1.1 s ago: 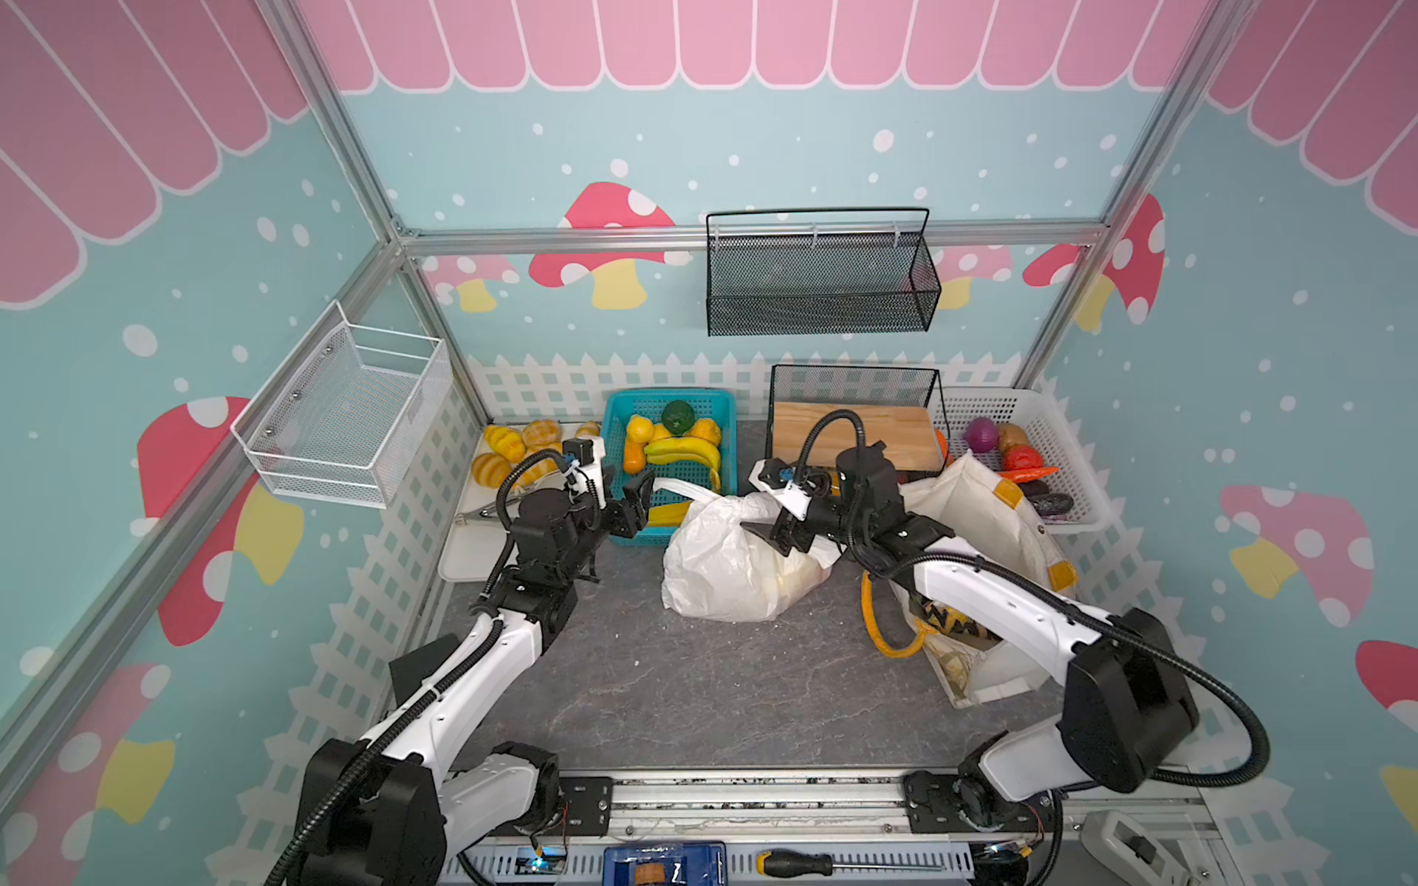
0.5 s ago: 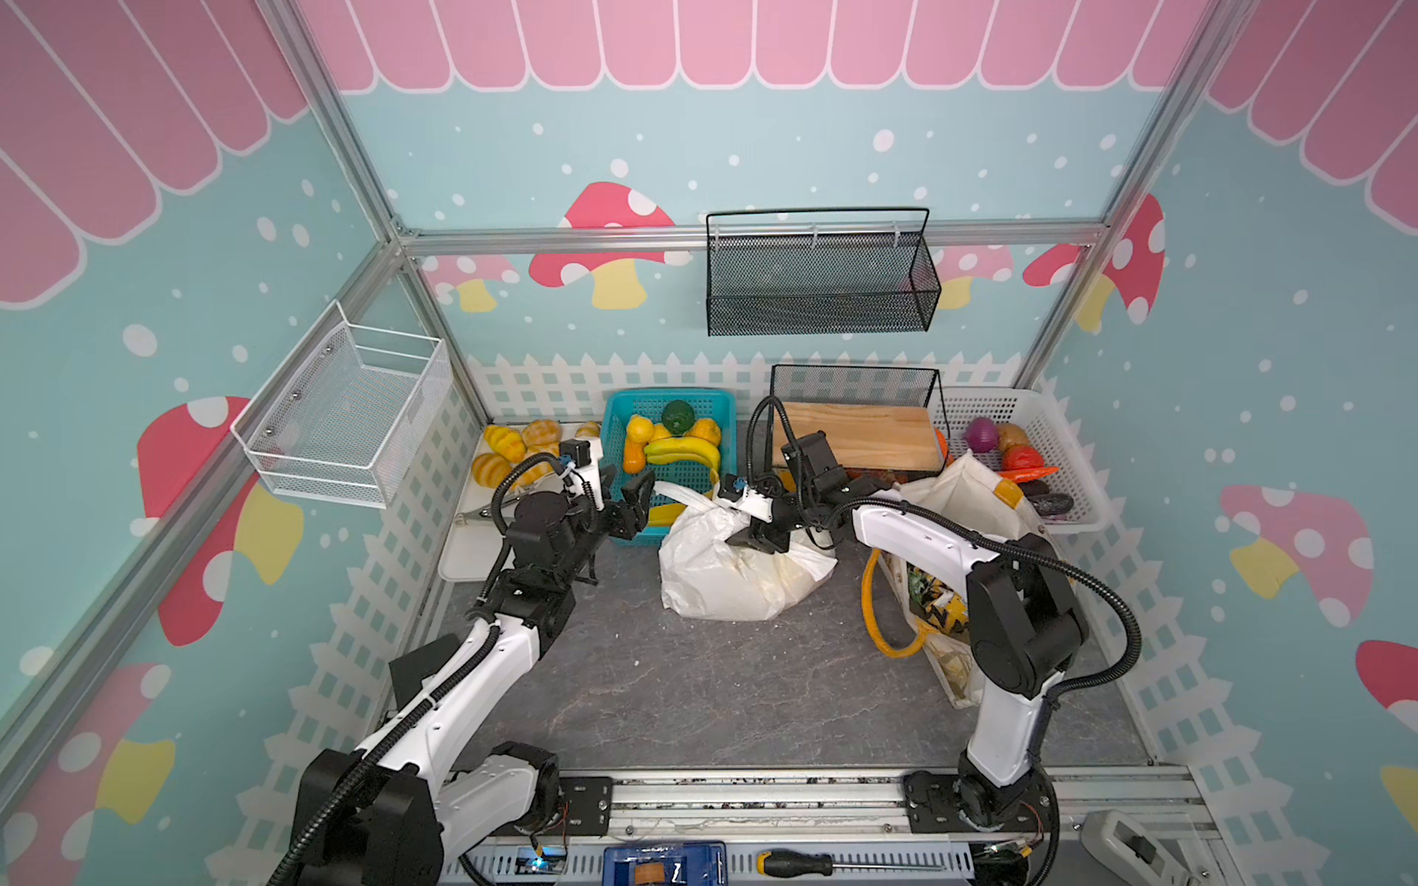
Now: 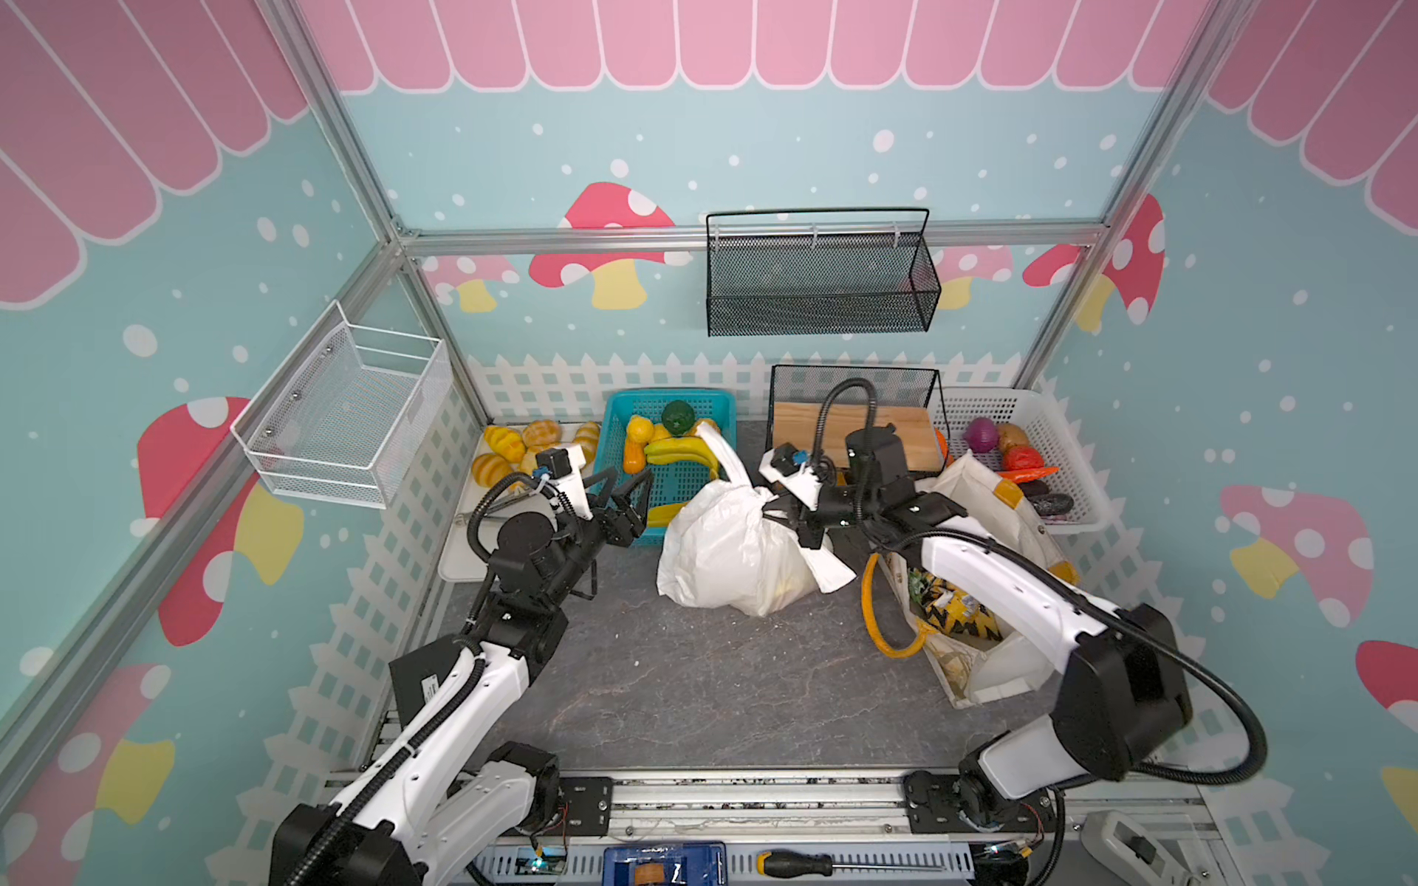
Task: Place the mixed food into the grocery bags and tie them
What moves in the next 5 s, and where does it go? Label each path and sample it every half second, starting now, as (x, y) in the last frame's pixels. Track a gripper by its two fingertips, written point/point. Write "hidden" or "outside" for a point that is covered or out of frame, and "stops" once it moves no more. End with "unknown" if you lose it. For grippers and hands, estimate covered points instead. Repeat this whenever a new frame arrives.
white plastic bag: (738, 547) (852, 446) (909, 425) (930, 457) (929, 504) (892, 535) (868, 547) (845, 555) (841, 554) (836, 554) (829, 554)
tote bag with yellow handles: (975, 583) (975, 583) (973, 584) (970, 586) (943, 595) (891, 606) (871, 601) (862, 597) stops
robot's left gripper: (617, 470)/(650, 473) (650, 494)/(680, 495) (836, 553)/(870, 561) (895, 571)/(912, 574) (856, 570)/(857, 570) (804, 563)/(804, 563) (788, 558)/(788, 558) stops
robot's right gripper: (754, 509)/(755, 506) (897, 402)/(899, 401) (984, 399)/(987, 399) (988, 431)/(991, 431) (979, 485)/(981, 484) (939, 517)/(941, 516) (922, 538)/(925, 537) (864, 561)/(869, 559) (844, 500)/(873, 483) (823, 545)/(837, 538) (789, 552)/(810, 540)

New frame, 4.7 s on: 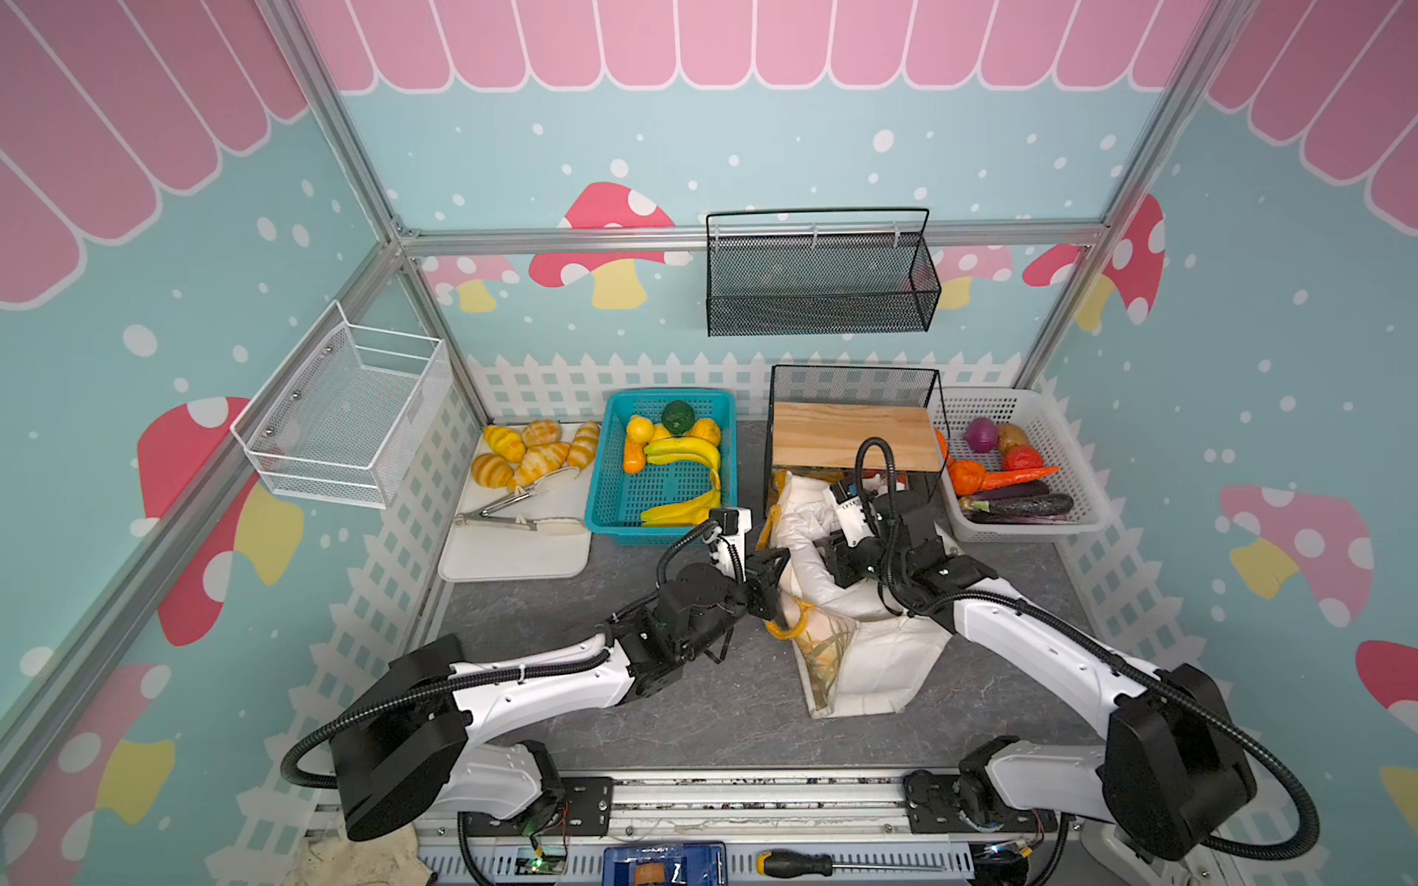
white plastic bag: (833, 554) (827, 555) (821, 555) stops
tote bag with yellow handles: (860, 594) (852, 594) (845, 594) (839, 593) (837, 591) (831, 589) stops
robot's left gripper: (787, 552)/(787, 552) (782, 552)/(783, 552) (781, 551)/(782, 551) (785, 558)/(785, 558) (779, 553)/(780, 553) (777, 555)/(777, 555) (773, 551)/(774, 551) (769, 553)/(769, 553) (733, 535)/(768, 548) (555, 502)/(615, 493) (521, 546)/(575, 533)
robot's right gripper: (808, 550)/(823, 542) (801, 553)/(827, 536) (844, 544)/(863, 536) (794, 555)/(813, 544) (836, 547)/(861, 534) (820, 601)/(832, 594) (810, 575)/(831, 560) (786, 569)/(802, 557) (838, 505)/(892, 481) (948, 493)/(1013, 501) (919, 537)/(977, 538)

